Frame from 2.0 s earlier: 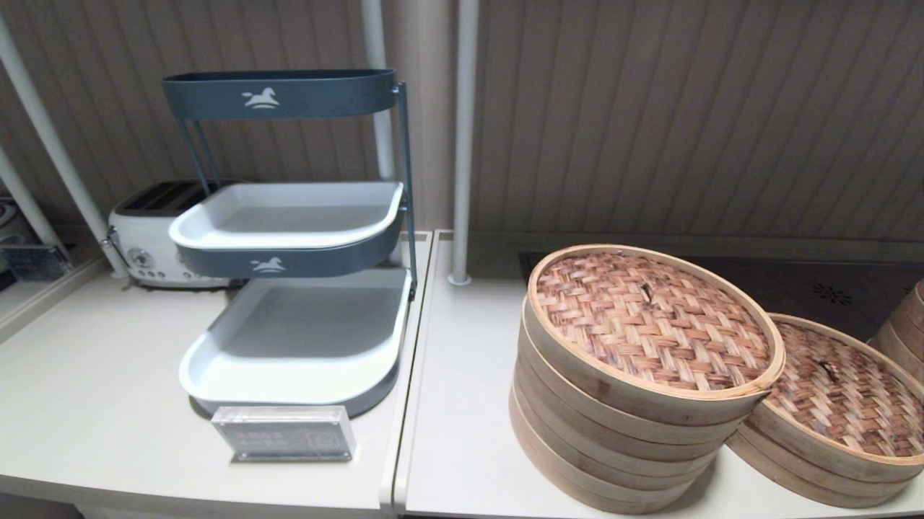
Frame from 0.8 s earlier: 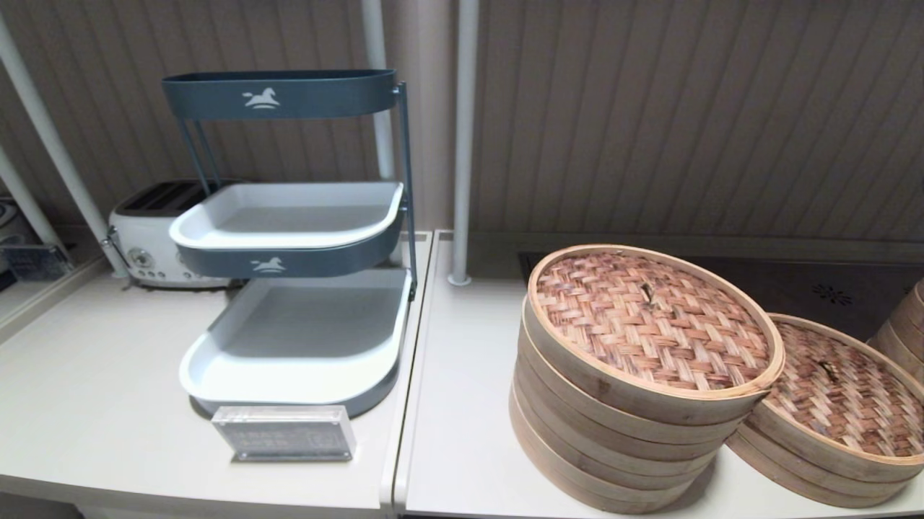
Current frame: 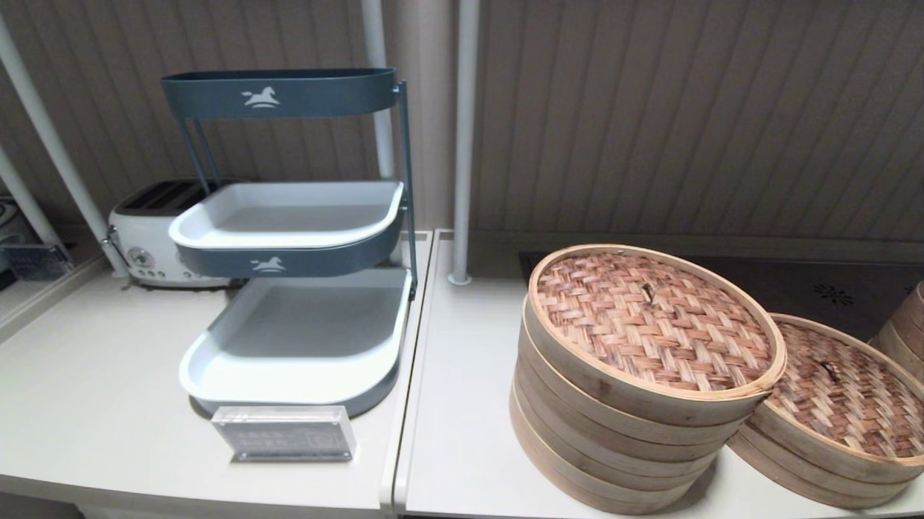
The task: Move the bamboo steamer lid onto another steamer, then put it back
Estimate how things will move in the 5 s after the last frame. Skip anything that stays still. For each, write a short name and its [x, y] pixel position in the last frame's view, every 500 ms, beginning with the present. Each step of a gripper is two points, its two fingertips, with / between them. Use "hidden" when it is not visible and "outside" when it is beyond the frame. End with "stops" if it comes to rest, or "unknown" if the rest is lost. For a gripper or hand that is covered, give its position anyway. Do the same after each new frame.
robot's right gripper: outside outside outside [869, 371]/outside [841, 377]/[919, 391] [827, 381]/[908, 396] [834, 386]/[893, 396] [852, 393]/[856, 393] [854, 383]/[857, 384] [865, 370]/[868, 371] [837, 375]/[881, 381]

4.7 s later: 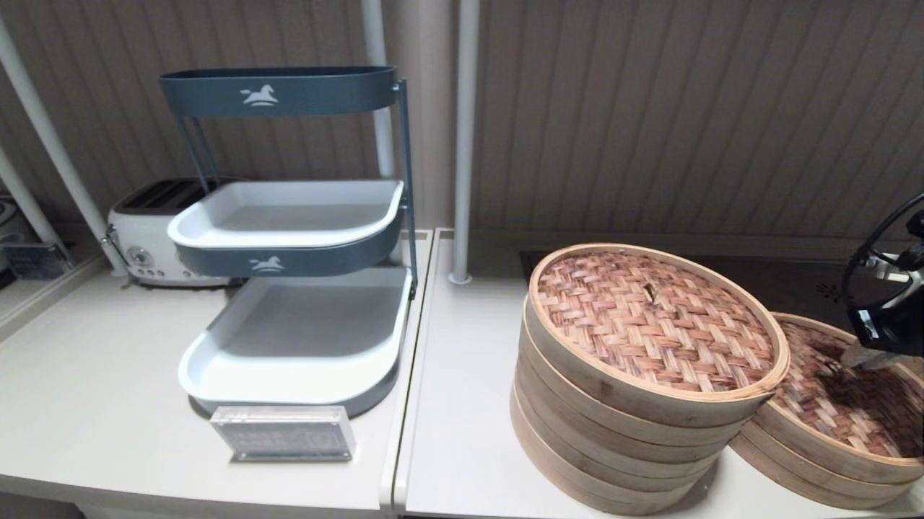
robot's right gripper: [856, 373]/[873, 375] [826, 376]/[884, 384] [815, 379]/[888, 389] [810, 381]/[889, 392] [808, 383]/[889, 395] [825, 386]/[872, 393] [842, 394]/[845, 394] [847, 385]/[850, 386] [859, 368]/[862, 369] [846, 370]/[864, 372] [821, 376]/[880, 384]

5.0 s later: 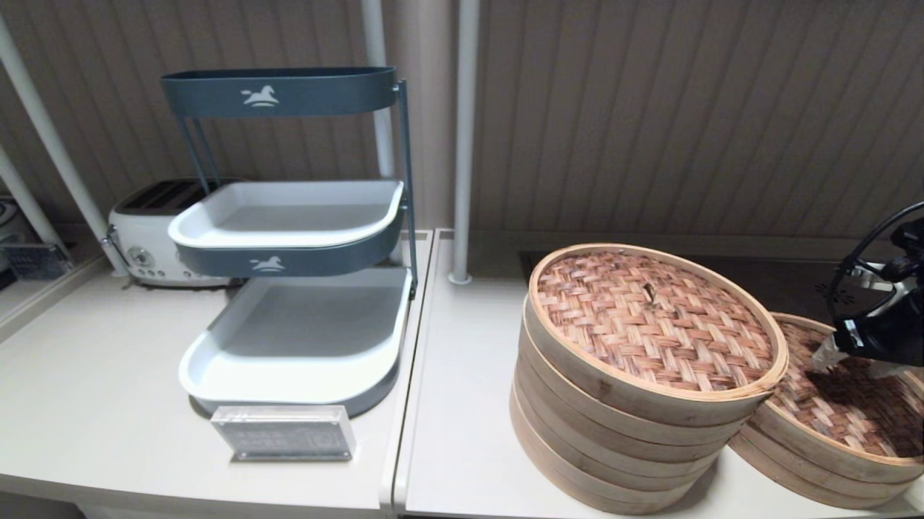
woven bamboo steamer lid: [833, 395] [833, 395] [833, 395] [833, 395] [834, 394] [838, 389] [842, 383] [846, 372] [849, 358] [858, 339] [864, 322]
robot's right gripper: [821, 376]/[880, 384] [811, 378]/[884, 388] [806, 378]/[884, 389] [817, 380]/[871, 388] [841, 387]/[845, 388] [844, 382]/[848, 383] [853, 369]/[857, 370] [860, 356]/[864, 356] [866, 339]/[870, 340] [880, 315]/[885, 315] [898, 292]/[902, 293]

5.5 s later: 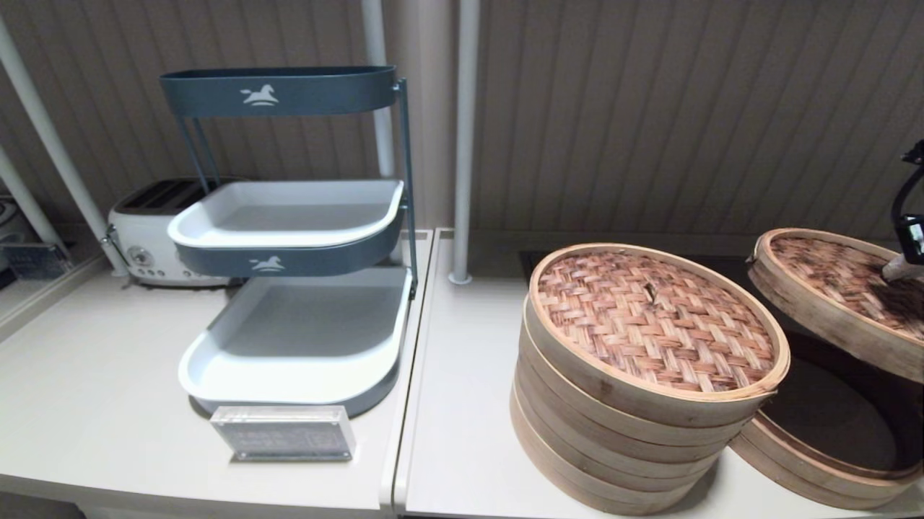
woven bamboo steamer lid: [869, 307] [866, 297] [855, 287] [835, 278] [819, 271] [805, 266] [795, 260] [779, 257] [754, 256] [727, 257] [712, 259]
robot's right gripper: [898, 281]/[903, 281] [892, 272]/[897, 273] [878, 260]/[882, 260] [856, 250]/[860, 250] [833, 242]/[837, 242] [816, 233]/[820, 232] [805, 227]/[809, 227] [780, 223]/[784, 222] [751, 221]/[754, 220] [725, 224]/[728, 224] [712, 226]/[715, 225]

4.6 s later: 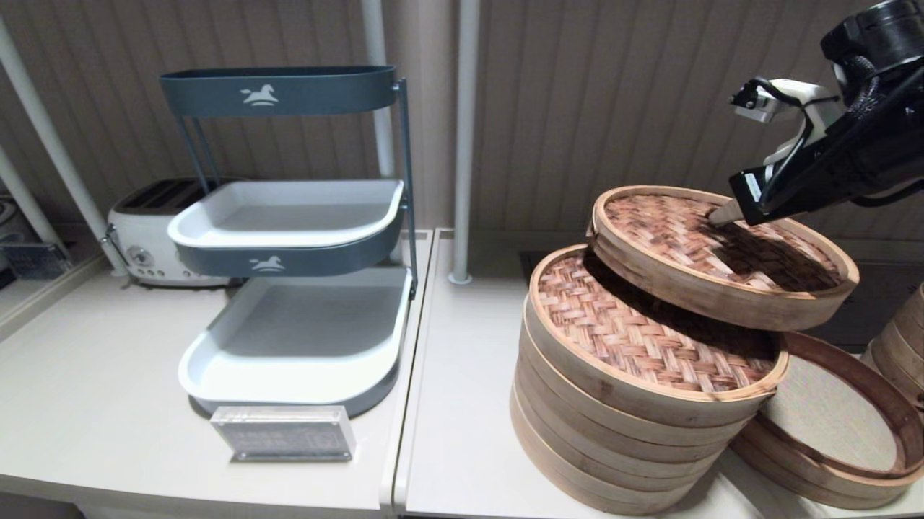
woven bamboo steamer lid: [722, 258] [709, 260] [693, 264] [678, 269] [668, 283] [670, 296] [672, 299] [675, 302] [676, 309] stops
robot's right gripper: [722, 225]/[725, 224] [708, 226]/[712, 225] [692, 229]/[695, 228] [677, 233]/[681, 232] [667, 245]/[670, 243] [667, 259]/[670, 257] [669, 269]/[672, 268] [672, 259]/[676, 257] [675, 271]/[678, 270] stops

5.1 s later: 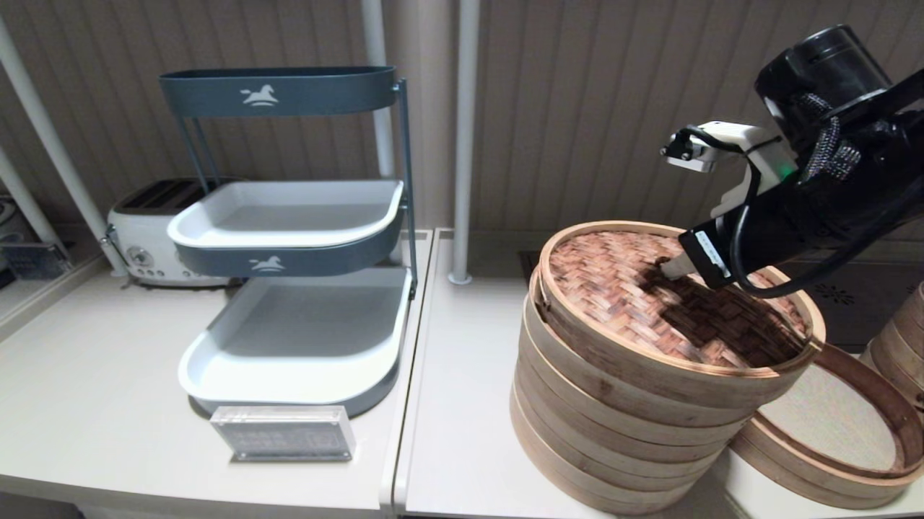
robot's right gripper: [677, 275]/[680, 274] [675, 272]/[679, 271] [676, 274]/[679, 273] [672, 277]/[683, 271] [660, 278]/[707, 255] [732, 235]/[784, 218] outside outside/[661, 258] outside outside outside

